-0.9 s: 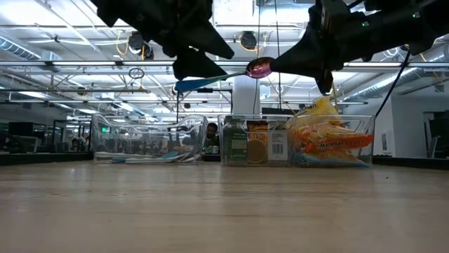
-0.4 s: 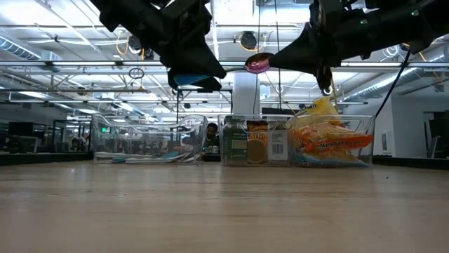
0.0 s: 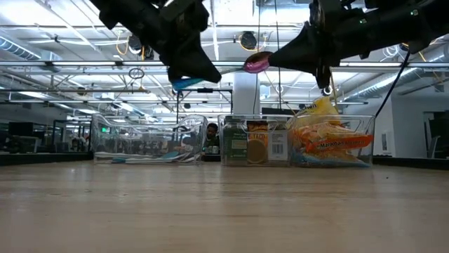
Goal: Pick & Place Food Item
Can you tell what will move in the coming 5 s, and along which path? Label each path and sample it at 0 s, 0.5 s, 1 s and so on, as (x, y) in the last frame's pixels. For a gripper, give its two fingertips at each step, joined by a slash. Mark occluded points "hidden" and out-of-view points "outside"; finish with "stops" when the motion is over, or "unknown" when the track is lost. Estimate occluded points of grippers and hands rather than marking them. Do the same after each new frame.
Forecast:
spoon with blue handle: (223, 72) (181, 69) (159, 115) (165, 137) (170, 158) stops
robot's left gripper: (220, 80)/(220, 79) (179, 74)/(179, 74) (157, 119)/(157, 119) (153, 117)/(157, 115) (119, 42)/(118, 29) (106, 60)/(98, 49) (109, 70)/(100, 61) stops
robot's right gripper: (271, 60)/(271, 61) (271, 40)/(272, 54) (271, 40)/(272, 55) (271, 40)/(272, 55) (305, 41)/(302, 53) (334, 55)/(327, 63) (343, 63)/(338, 70) (344, 75)/(339, 80) stops

